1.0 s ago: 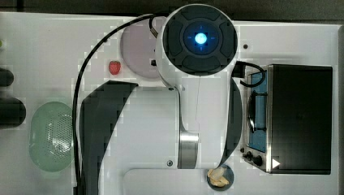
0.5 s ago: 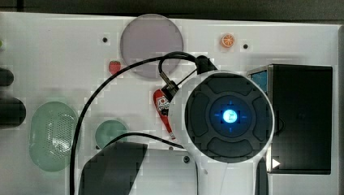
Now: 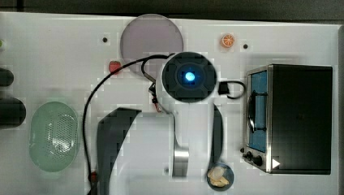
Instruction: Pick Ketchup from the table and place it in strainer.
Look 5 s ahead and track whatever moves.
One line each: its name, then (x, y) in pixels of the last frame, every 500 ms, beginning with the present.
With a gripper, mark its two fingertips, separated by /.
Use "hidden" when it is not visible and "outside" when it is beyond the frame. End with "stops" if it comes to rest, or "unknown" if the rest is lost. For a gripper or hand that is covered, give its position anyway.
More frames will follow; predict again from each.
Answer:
red ketchup bottle: (166, 112) (166, 112) hidden (165, 112) (165, 108) (162, 101) (133, 91) (78, 111) (50, 127) hidden hidden
gripper: (189, 114)/(162, 97) (181, 113)/(157, 112) (180, 108)/(156, 110) (177, 113)/(155, 115) (173, 114)/(158, 115) (173, 108)/(156, 109) (145, 95)/(124, 96) (87, 120)/(66, 120) (53, 138)/(32, 136) (68, 134)/(42, 130) (91, 127)/(65, 118)

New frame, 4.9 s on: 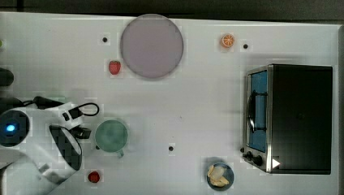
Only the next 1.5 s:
gripper: (85, 131)/(59, 123) (112, 115)/(81, 94) (203, 115)/(182, 81) (233, 128)/(216, 94)

